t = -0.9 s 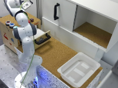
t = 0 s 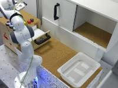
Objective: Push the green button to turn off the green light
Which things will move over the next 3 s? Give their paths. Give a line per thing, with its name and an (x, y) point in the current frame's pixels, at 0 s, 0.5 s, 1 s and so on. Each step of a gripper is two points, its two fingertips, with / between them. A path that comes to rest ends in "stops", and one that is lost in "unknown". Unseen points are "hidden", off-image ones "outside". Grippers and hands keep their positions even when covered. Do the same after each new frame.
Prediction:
gripper: (17, 14)/(12, 18) (15, 18)/(10, 21) (16, 21)/(13, 23) (16, 23)/(16, 23) (16, 24)/(16, 24) (15, 23)/(15, 23) (14, 17)/(13, 17)

